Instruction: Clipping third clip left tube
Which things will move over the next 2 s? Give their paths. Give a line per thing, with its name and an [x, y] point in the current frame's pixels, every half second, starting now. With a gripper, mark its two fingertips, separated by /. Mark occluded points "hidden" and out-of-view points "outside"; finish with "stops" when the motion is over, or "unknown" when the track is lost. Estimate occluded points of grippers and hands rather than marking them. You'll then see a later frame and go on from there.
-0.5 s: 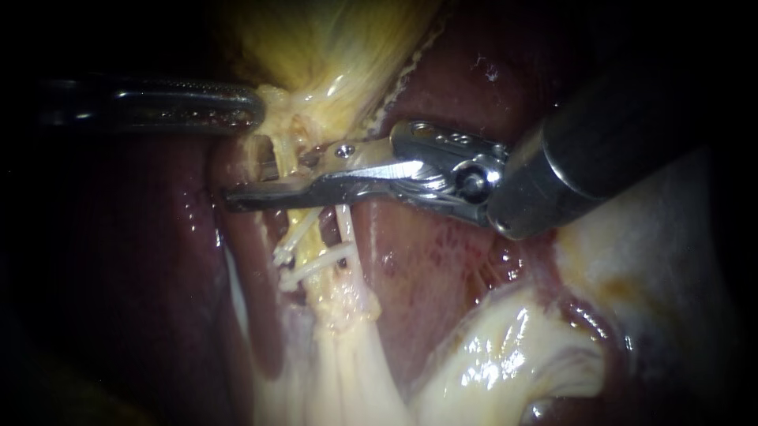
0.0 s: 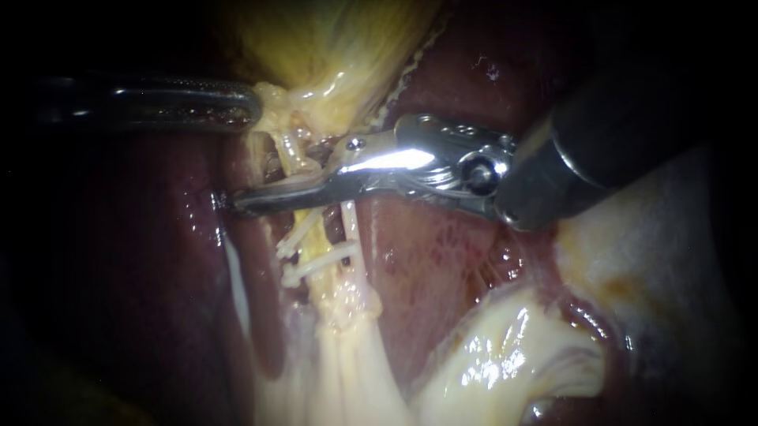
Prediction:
white surgical clip: [282, 187] [293, 192] [280, 198] [271, 179] [284, 154]
right gripper: [235, 205]/[244, 193] [246, 222]/[256, 185] [233, 236]/[234, 183] [223, 205]/[225, 170] [239, 169]/[242, 150]

